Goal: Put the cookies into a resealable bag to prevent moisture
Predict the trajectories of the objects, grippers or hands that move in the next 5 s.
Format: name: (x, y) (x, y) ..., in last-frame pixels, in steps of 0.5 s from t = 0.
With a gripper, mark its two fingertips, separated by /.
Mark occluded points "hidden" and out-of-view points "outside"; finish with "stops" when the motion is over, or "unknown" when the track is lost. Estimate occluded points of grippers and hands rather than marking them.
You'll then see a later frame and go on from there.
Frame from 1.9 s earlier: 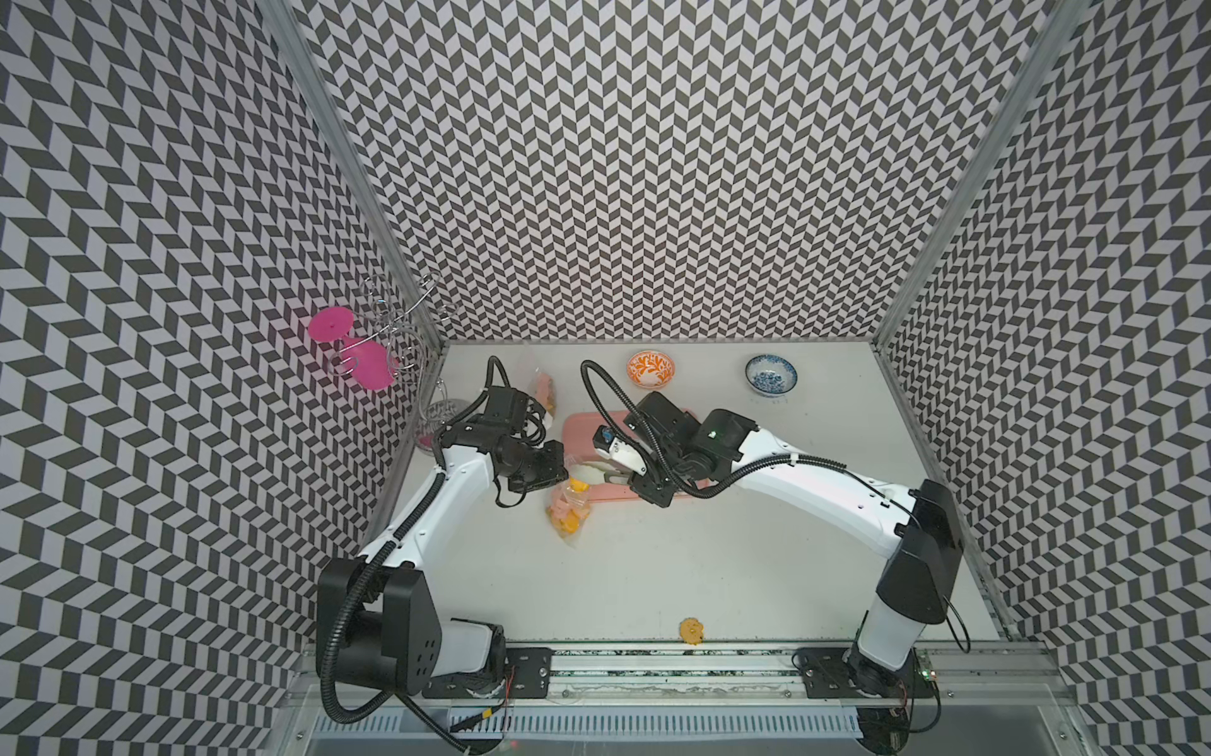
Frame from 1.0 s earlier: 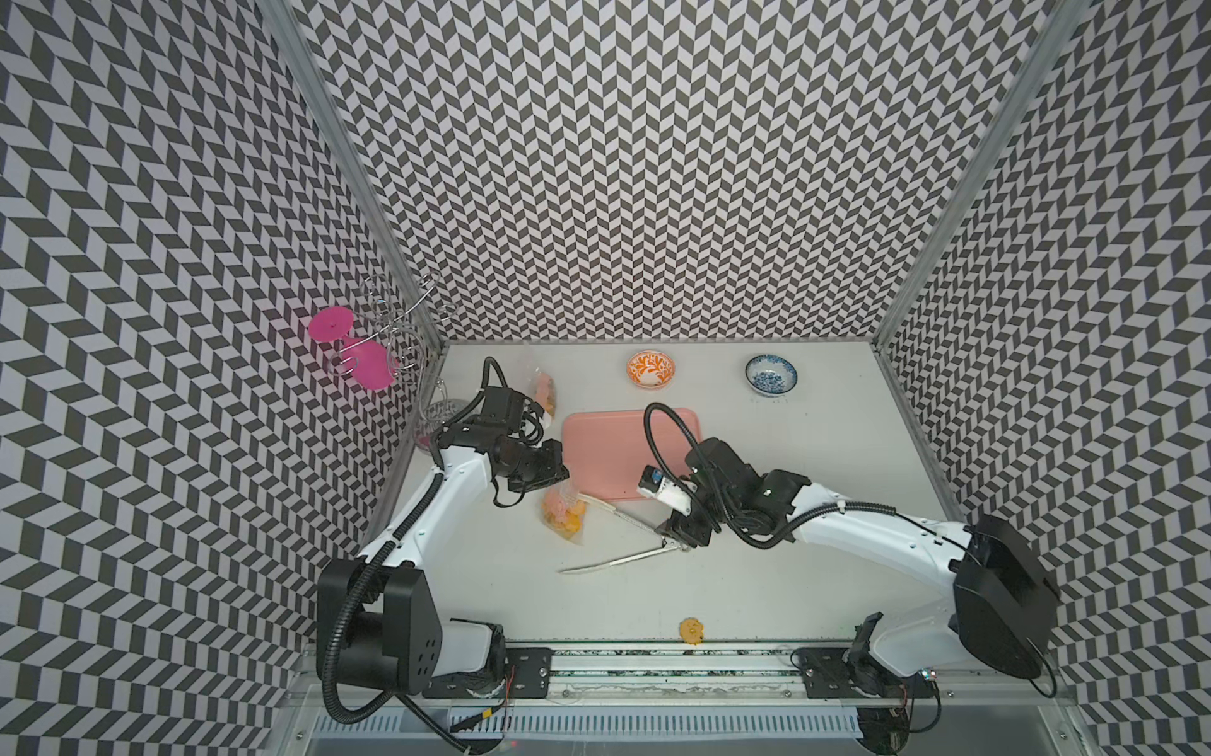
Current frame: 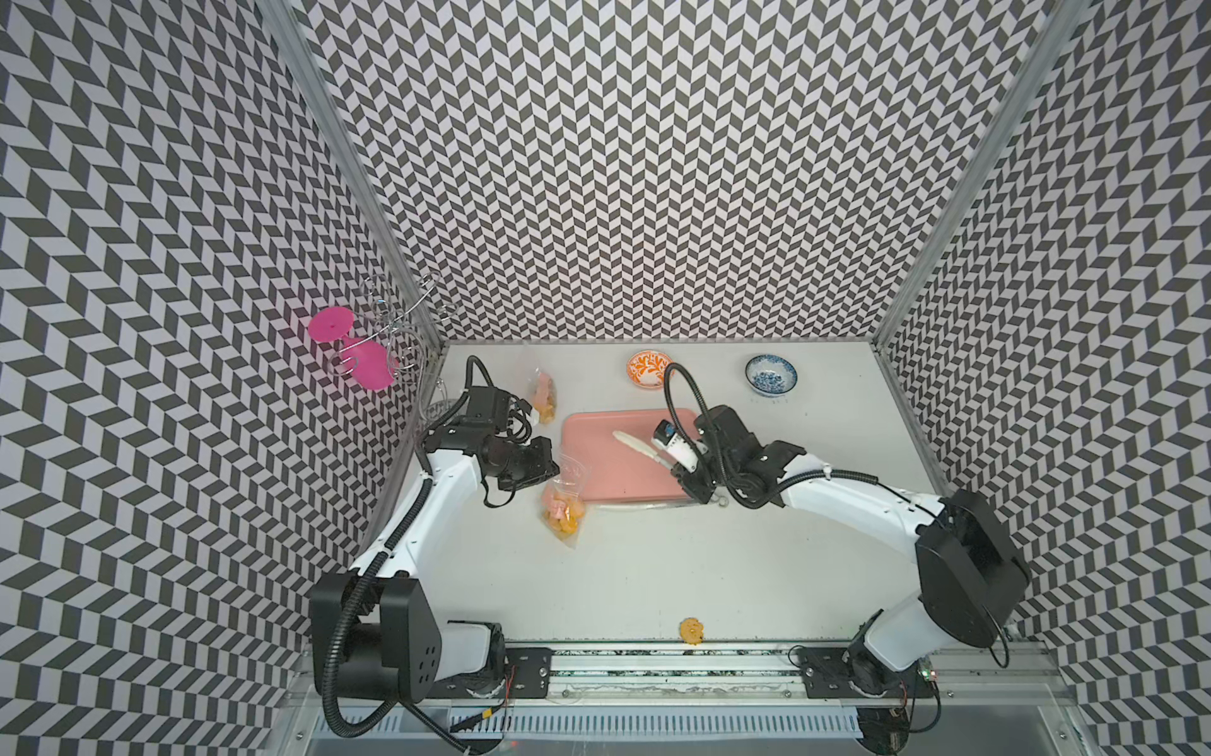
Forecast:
clear resealable bag of cookies: (564, 505) (567, 498) (566, 497) (566, 497) (566, 497) (566, 498) (571, 502) (600, 510) (638, 518) stops
metal tongs with pale tips: (658, 478) (652, 459) stops
left gripper: (560, 469)/(558, 472) (568, 478)/(566, 482) (571, 477)/(569, 481) (570, 475)/(568, 479) (568, 474)/(566, 478) (568, 474)/(566, 478) (566, 468)/(563, 477) (567, 446)/(562, 475) (604, 474)/(617, 497) (628, 493)/(643, 512) (649, 497)/(649, 501)
right gripper: (675, 465)/(672, 471) (663, 444)/(659, 450) (657, 460)/(644, 473) (623, 479)/(608, 495) (587, 495)/(572, 511) (585, 492)/(574, 503) (585, 494)/(582, 500) (612, 499)/(608, 502) (653, 497)/(651, 501) stops

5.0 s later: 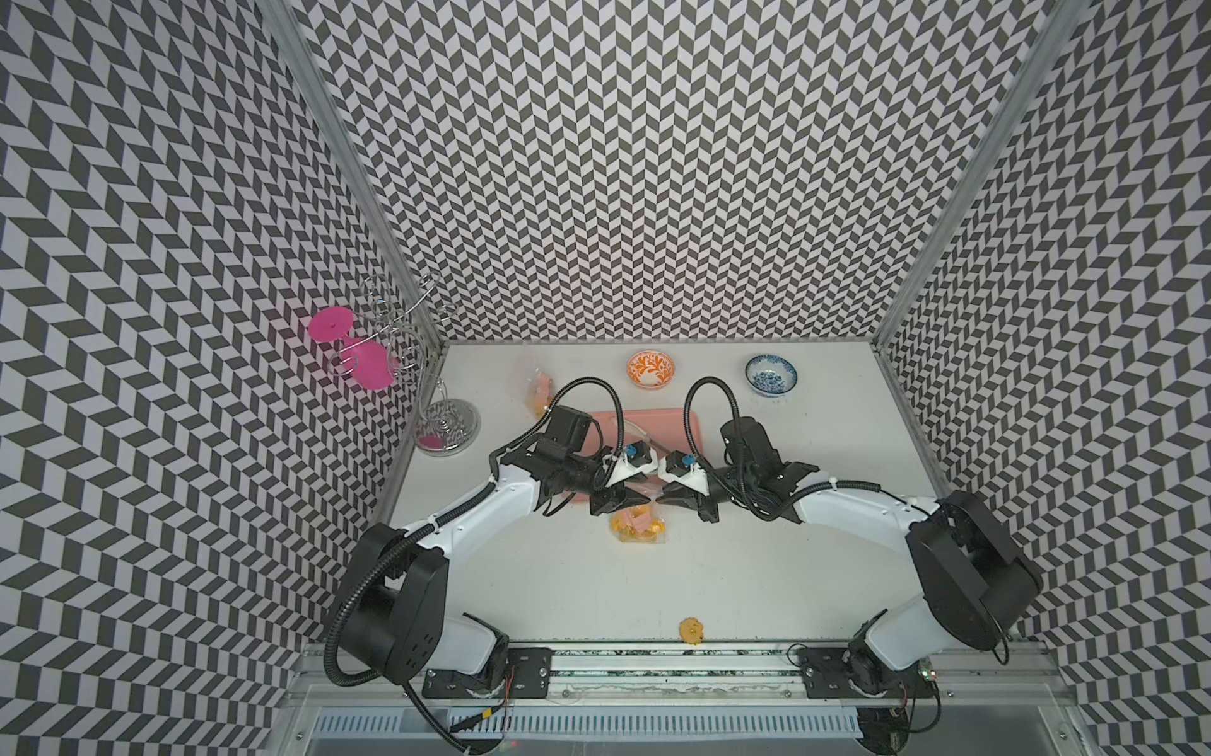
left gripper: (649, 497)/(649, 501) (650, 494)/(650, 497) (651, 490)/(651, 494) (651, 492)/(651, 496) (653, 491)/(653, 495) (642, 490)/(644, 498) (615, 490)/(623, 508) (624, 495)/(624, 499) stops

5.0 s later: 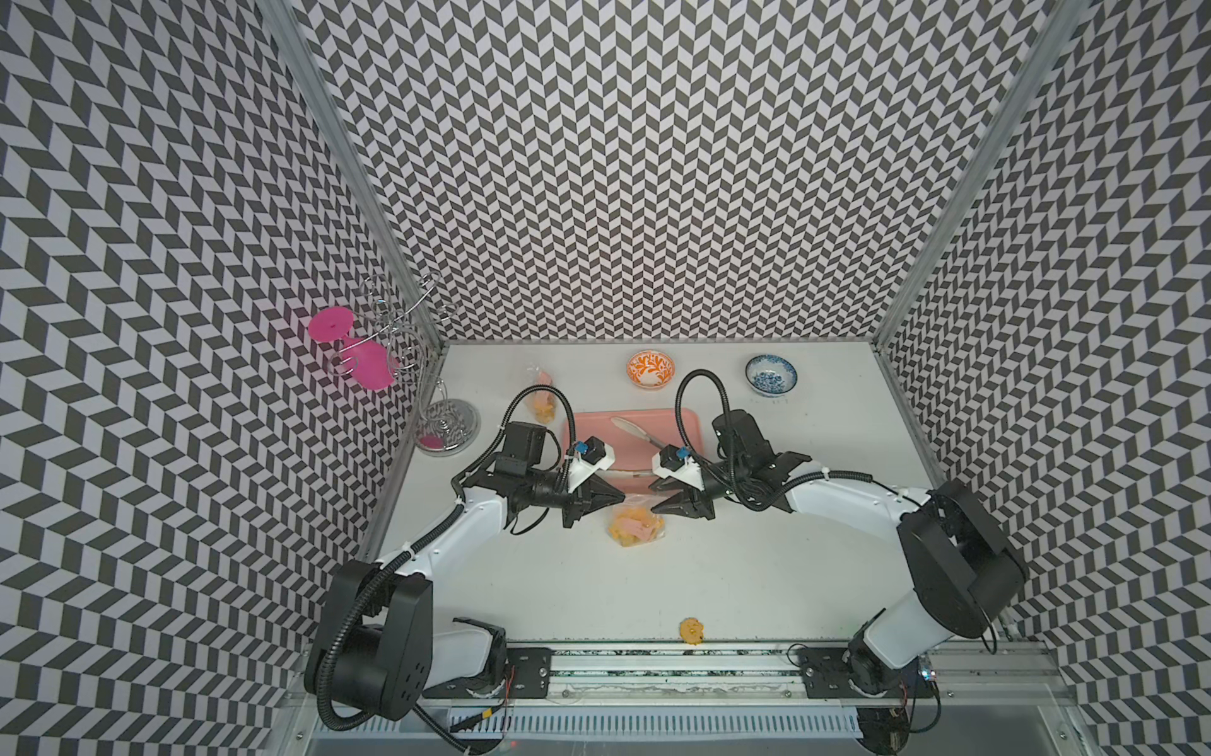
right gripper: (649, 488)/(651, 510) (643, 483)/(645, 507) (636, 482)/(637, 505) (626, 488)/(626, 507) (626, 488)/(626, 507) (623, 495)/(623, 501) (623, 496)/(623, 500) (624, 491)/(626, 498) (631, 491)/(631, 495) (638, 490)/(638, 494) (649, 488)/(649, 492)

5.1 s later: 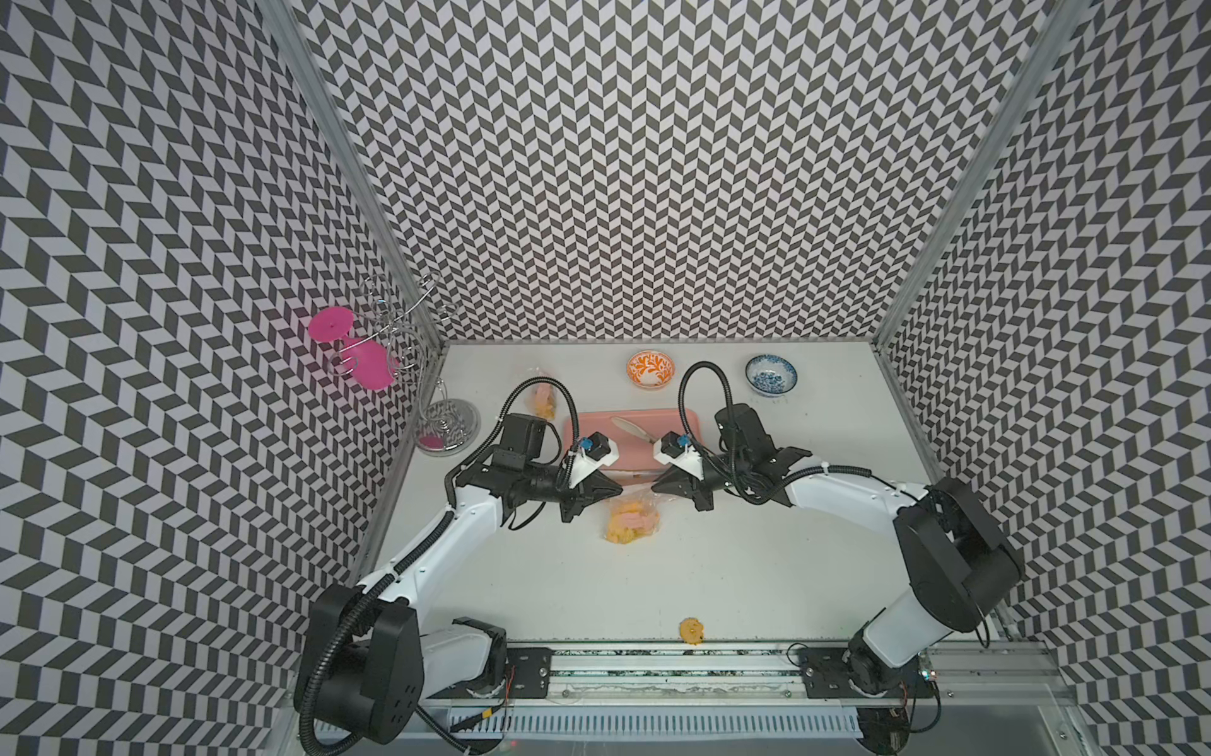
left gripper: (623, 488)/(623, 491) (623, 488)/(623, 491) (622, 484)/(624, 494) (621, 480)/(627, 498) (624, 478)/(633, 501) (640, 484)/(646, 498) (643, 486)/(643, 490) (631, 481)/(631, 485) stops

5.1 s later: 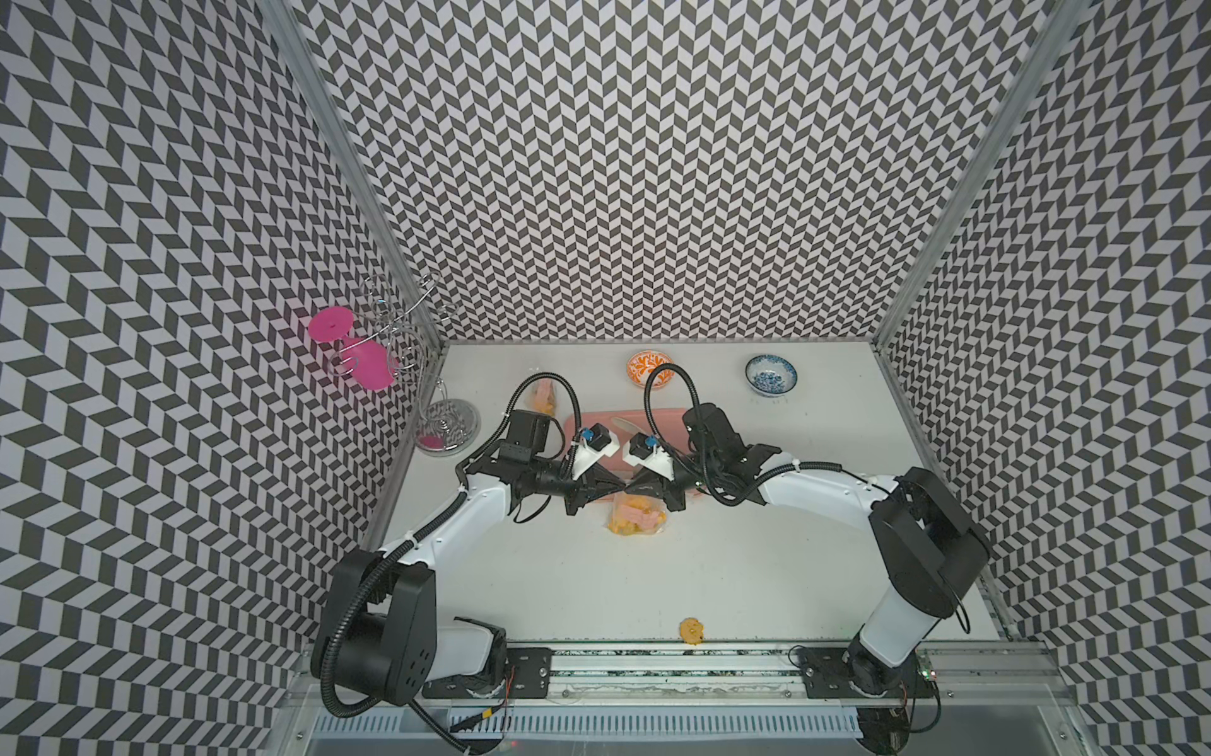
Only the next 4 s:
clear resealable bag of cookies: (638, 507) (640, 507) (635, 504) (633, 501) (624, 495) (583, 464) (546, 432) (534, 422) (536, 423)
left gripper: (626, 484)/(626, 488) (626, 484)/(626, 488) (625, 481)/(625, 485) (619, 477)/(619, 481) (605, 468)/(605, 472) (560, 432)/(560, 436) (523, 398)/(523, 404) (528, 386)/(527, 397) (545, 382)/(537, 414)
right gripper: (626, 486)/(626, 491) (640, 482)/(640, 486) (655, 478)/(655, 481) (664, 476)/(664, 480) (662, 477)/(662, 481) (644, 470)/(641, 481) (638, 457)/(630, 477) (659, 446)/(655, 467) (683, 444)/(694, 469)

